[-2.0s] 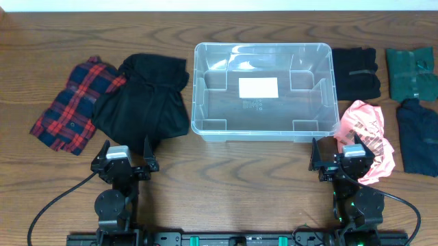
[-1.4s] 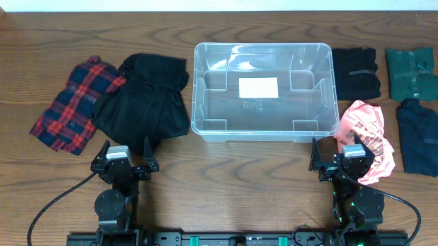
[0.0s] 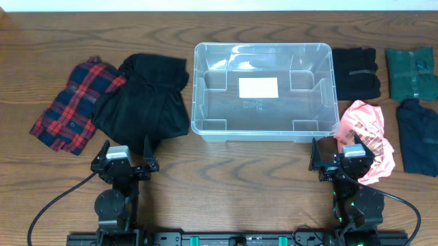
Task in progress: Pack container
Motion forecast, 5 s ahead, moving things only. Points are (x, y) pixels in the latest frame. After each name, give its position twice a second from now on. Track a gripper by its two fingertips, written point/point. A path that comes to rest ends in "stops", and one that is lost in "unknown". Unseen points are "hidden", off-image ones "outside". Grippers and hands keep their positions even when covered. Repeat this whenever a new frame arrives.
robot's right gripper: (315, 139)/(353, 136) (315, 139)/(353, 136) (313, 134)/(354, 126) (346, 123)/(398, 116) (348, 93)/(402, 86) (376, 87)/(437, 82) (385, 63)/(437, 60) (393, 69)/(435, 72) (378, 69)/(412, 72) (361, 74)/(390, 76) (352, 81)/(377, 85)

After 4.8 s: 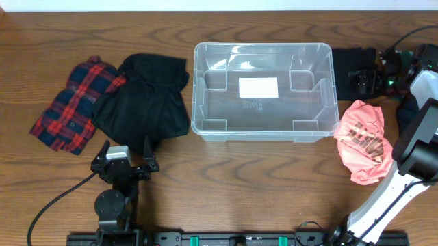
folded black garment with tape band: (356, 74) (355, 73) (357, 67) (374, 43) (331, 49) (277, 74) (245, 94) (242, 103) (240, 108) (240, 109) (238, 112)
robot's right gripper: (353, 82)/(378, 85) (356, 81)/(367, 83) (363, 76)/(364, 76) (393, 42)/(394, 43) (341, 56)/(343, 55) (284, 76)/(285, 74) (259, 91)/(259, 90) (254, 102)/(254, 100) (253, 105)/(253, 103) (252, 109)/(252, 108) (246, 115)/(247, 114)

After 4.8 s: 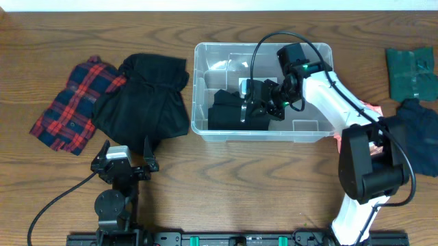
pink printed shirt: (365, 141) (365, 141) (365, 141) (365, 141) (365, 141) (365, 141) (365, 141) (365, 141) (365, 141) (374, 123) (361, 88)
robot's right gripper: (250, 113)/(250, 111) (245, 120)/(245, 111) (241, 122)/(245, 95) (255, 85)/(277, 64) (344, 85)/(378, 86) (357, 117)/(389, 126) (366, 121)/(399, 129) (358, 131)/(389, 138) (362, 131)/(373, 134) (372, 122)/(375, 123) (384, 53)/(386, 53)

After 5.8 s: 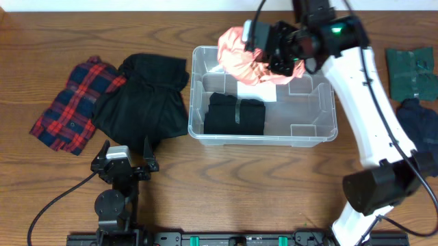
pink printed shirt: (258, 59) (248, 76) (242, 85) stops
robot's right gripper: (258, 58)/(258, 55) (238, 76)/(238, 73) (238, 86)/(239, 75) (232, 78)/(239, 57) (239, 74)/(241, 72) (231, 96)/(238, 89) (252, 57)/(266, 47) (373, 58)/(398, 58) (421, 82)/outside (416, 104)/outside (417, 126)/outside

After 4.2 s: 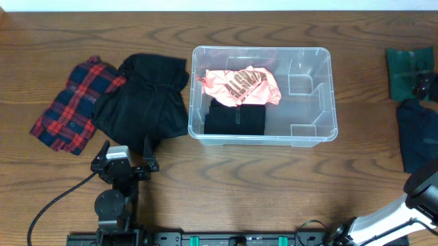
folded navy garment: (420, 137) (418, 137) (416, 136) (399, 131) (398, 130) (397, 130) (396, 131) (396, 130) (390, 129) (352, 104) (314, 79)
robot's right gripper: (416, 92)/outside (424, 113)/outside (408, 125)/(432, 146) (381, 119)/(401, 139) (410, 116)/outside (403, 128)/(427, 149) (397, 134)/(419, 153) (399, 137)/(407, 145) (398, 136)/(399, 137) (402, 75)/(403, 75) (326, 71)/(327, 71)

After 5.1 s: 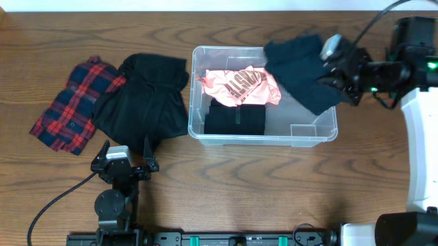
folded navy garment: (307, 74) (300, 99) (292, 114) (290, 117) (288, 117) (287, 118) (287, 118) (287, 118) (286, 120) stops
robot's right gripper: (318, 78)/(318, 77) (309, 101)/(309, 100) (297, 113)/(297, 112) (298, 116)/(298, 115) (299, 125)/(299, 105) (290, 107)/(292, 100) (281, 104)/(281, 104) (274, 106)/(274, 106) (270, 113)/(273, 110) (271, 112)/(275, 108) (260, 119)/(260, 118)

